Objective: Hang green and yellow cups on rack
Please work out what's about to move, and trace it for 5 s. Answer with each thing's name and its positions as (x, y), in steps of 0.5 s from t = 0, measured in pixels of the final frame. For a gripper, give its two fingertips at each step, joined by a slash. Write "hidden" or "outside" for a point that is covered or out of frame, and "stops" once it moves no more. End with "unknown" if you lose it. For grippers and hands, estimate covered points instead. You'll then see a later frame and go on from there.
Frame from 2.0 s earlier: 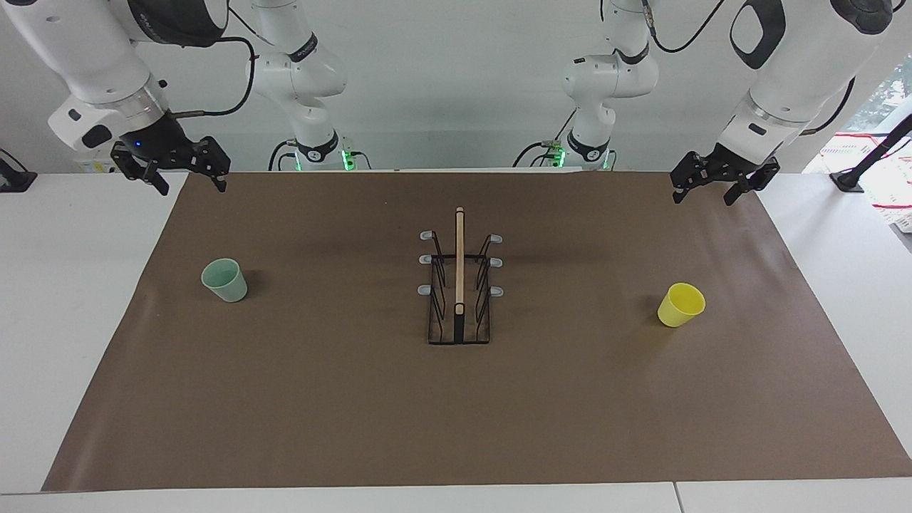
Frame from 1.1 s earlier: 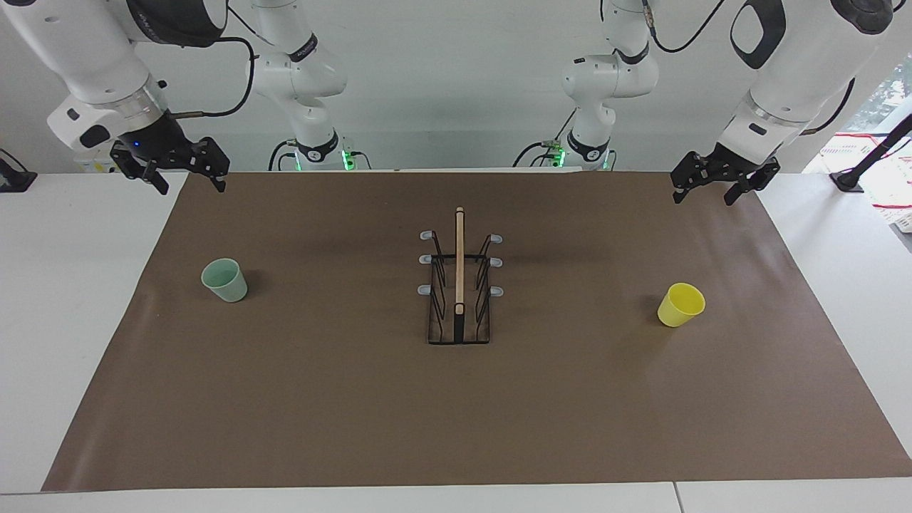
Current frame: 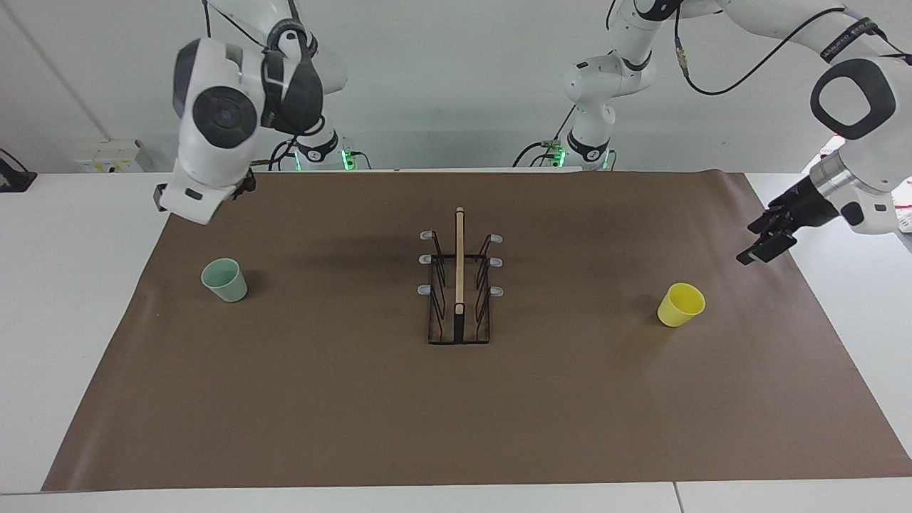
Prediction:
green cup: (224, 279) (224, 279) (224, 279) (224, 279) (224, 279) (223, 279) (219, 280) (214, 278) (192, 279) (162, 277) (196, 270)
yellow cup: (681, 304) (681, 304) (681, 304) (680, 305) (675, 309) (674, 310) (666, 311) (676, 305) (671, 272) (601, 242) (545, 235)
robot's left gripper: (744, 259)/(753, 230) (762, 310)/(746, 272) (741, 338)/(716, 304) (711, 335)/(687, 302) (693, 341)/(671, 308) (688, 340)/(666, 307) (672, 339)/(655, 309) (677, 335)/(664, 312) (682, 303)/(674, 281) (607, 269)/(615, 249) (551, 260)/(562, 239)
robot's right gripper: (176, 206)/(228, 195) (207, 247)/(232, 213) (264, 284)/(269, 248) (263, 292)/(264, 258) (250, 303)/(251, 271) (235, 308)/(236, 275) (220, 306)/(224, 273) (205, 296)/(212, 274) (185, 301)/(199, 280) (139, 284)/(169, 267) (177, 281)/(206, 264)

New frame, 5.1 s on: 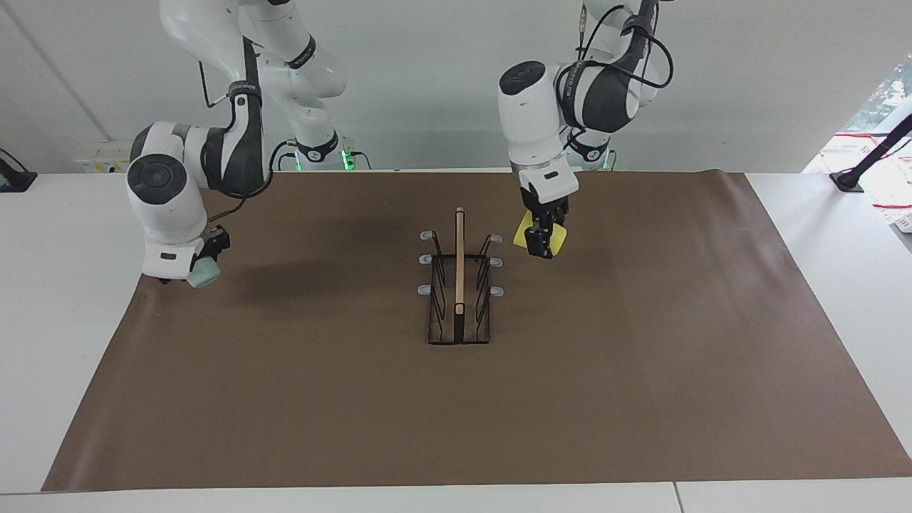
green cup: (201, 269) (257, 217) (300, 197) (323, 203) (381, 209) (413, 215) (422, 223) (431, 230) (431, 239) (429, 246) (429, 249)
yellow cup: (539, 235) (524, 237) (503, 234) (492, 240) (491, 250) stops
robot's left gripper: (549, 260)/(559, 240) (530, 262)/(542, 242) (511, 253)/(524, 235) (502, 249)/(516, 229) (507, 240)/(532, 213) (566, 248)/(602, 229) (647, 251)/(688, 245) (687, 220)/(732, 217) (708, 197)/(754, 195) (704, 190)/(750, 190) (703, 190)/(749, 190)
robot's right gripper: (183, 276)/(212, 260) (254, 226)/(278, 204) (307, 217)/(321, 187) (327, 225)/(336, 193) (400, 230)/(409, 198) (419, 232)/(430, 204) (432, 243)/(443, 216) (438, 248)/(448, 223) (433, 255)/(446, 223) (393, 264)/(409, 228) (308, 270)/(323, 231)

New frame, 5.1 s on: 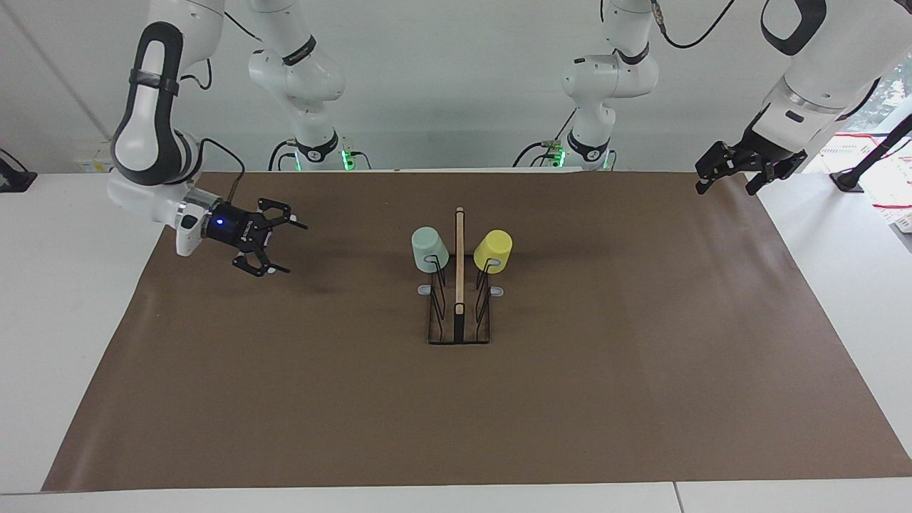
robot's right gripper: (291, 270)/(307, 231) (253, 274)/(275, 235) (218, 275)/(249, 238) (191, 219)/(233, 197) (183, 186)/(230, 176) (175, 190)/(225, 187) (185, 186)/(236, 184) (181, 186)/(232, 185) (183, 187)/(236, 186) (184, 173)/(237, 172) (177, 179)/(231, 178)

